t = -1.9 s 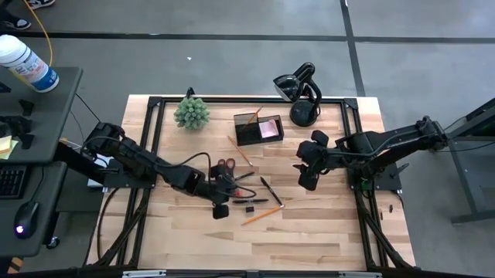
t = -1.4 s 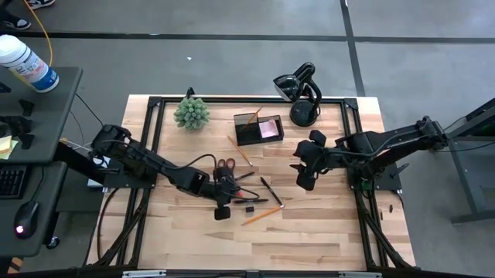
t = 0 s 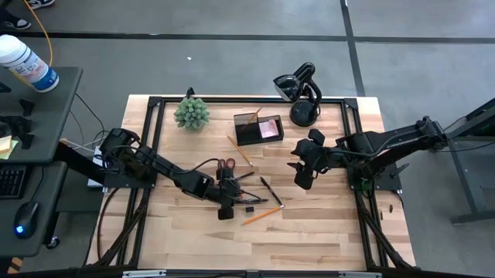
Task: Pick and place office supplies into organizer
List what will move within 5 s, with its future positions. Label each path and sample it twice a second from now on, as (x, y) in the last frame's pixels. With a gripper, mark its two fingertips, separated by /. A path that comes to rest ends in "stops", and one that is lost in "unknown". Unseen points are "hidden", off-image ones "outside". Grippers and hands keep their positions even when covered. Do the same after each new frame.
robot's left gripper: (239, 192)/(239, 199) (238, 190)/(239, 199) (238, 191)/(239, 200) (237, 191)/(238, 199) (238, 194)/(238, 197) (240, 196)/(240, 200) (245, 187)/(244, 191) (251, 156)/(251, 159) (248, 134)/(248, 137) (253, 129)/(254, 132) (251, 131)/(252, 134)

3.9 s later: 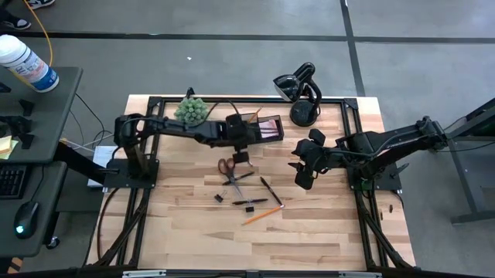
robot's left gripper: (247, 137)/(247, 140) (253, 129)/(253, 132) (252, 131)/(252, 134) (251, 129)/(251, 132) (251, 130)/(252, 133) (252, 131)/(252, 134) (252, 131)/(253, 136) (253, 132)/(254, 141) (248, 157)/(248, 164) (235, 185)/(235, 190) (220, 174)/(220, 179)

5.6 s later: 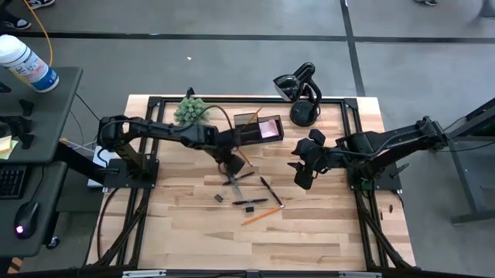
red-handled scissors: (230, 175) (230, 175) (230, 175) (230, 175) (230, 175) (230, 175) (230, 175) (230, 175) (230, 169) (230, 161) (231, 143)
robot's left gripper: (232, 163)/(235, 165) (227, 162)/(230, 163) (223, 161)/(227, 161) (222, 162)/(226, 162) (222, 163)/(226, 163) (226, 167)/(230, 166) (224, 166)/(229, 165) (225, 164)/(229, 163) (226, 158)/(231, 158) (228, 154)/(232, 154) (232, 139)/(237, 140)

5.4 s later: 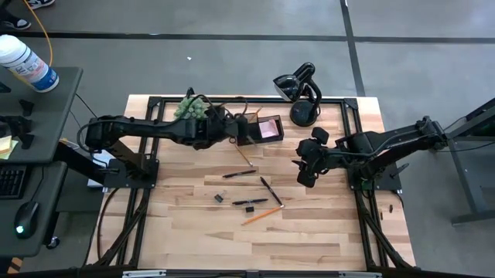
red-handled scissors: (232, 128) (232, 112) (232, 109) (236, 114) stops
robot's left gripper: (234, 118)/(238, 118) (225, 99)/(230, 99) (224, 96)/(229, 97) (233, 102)/(238, 103) (236, 107)/(241, 108) (232, 104)/(241, 106) (241, 108)/(251, 111) (255, 169)/(256, 175) (230, 203)/(229, 210) (208, 199)/(206, 206) (203, 208)/(200, 215)
robot's right gripper: (292, 162)/(296, 152) (292, 162)/(296, 152) (291, 162)/(294, 152) (291, 163)/(294, 153) (291, 163)/(294, 154) (291, 163)/(294, 153) (291, 164)/(295, 155) (290, 167)/(293, 157) (281, 176)/(284, 167) (261, 192)/(266, 186) (255, 197)/(262, 195)

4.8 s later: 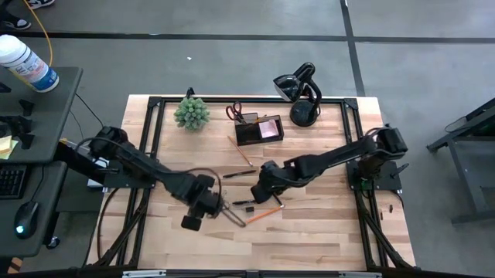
robot's left gripper: (205, 204)/(203, 211) (198, 210)/(196, 217) (189, 211)/(187, 218) (191, 209)/(188, 217) stops
robot's right gripper: (259, 195)/(266, 192) (245, 200)/(252, 198) (244, 199)/(252, 195) (247, 205)/(254, 202) (249, 203)/(256, 201) (251, 204)/(258, 203) (249, 202)/(256, 201) (250, 204)/(257, 203) (250, 203)/(251, 203) (247, 203)/(247, 203) (250, 169)/(250, 169)

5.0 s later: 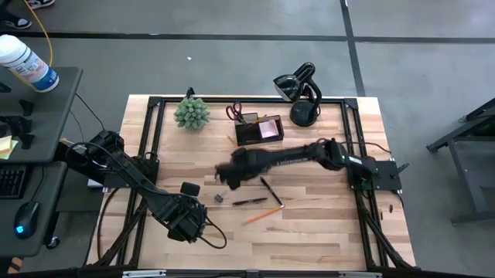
robot's left gripper: (193, 207)/(191, 215) (190, 210)/(188, 218) (190, 211)/(187, 218) (192, 208)/(191, 215) (193, 208)/(191, 216) (196, 209)/(194, 217) (196, 208)/(194, 216) (199, 208)/(197, 216) (211, 207)/(209, 215) (227, 194)/(226, 201) (241, 196)/(239, 203)
robot's right gripper: (250, 169)/(250, 169) (253, 145)/(253, 145) (245, 138)/(245, 138) (244, 136)/(244, 136) (246, 133)/(246, 133) (251, 135)/(249, 130) (254, 142)/(254, 137) (270, 172)/(270, 168) (283, 203)/(284, 198) (296, 214)/(296, 212) (308, 203)/(308, 203)

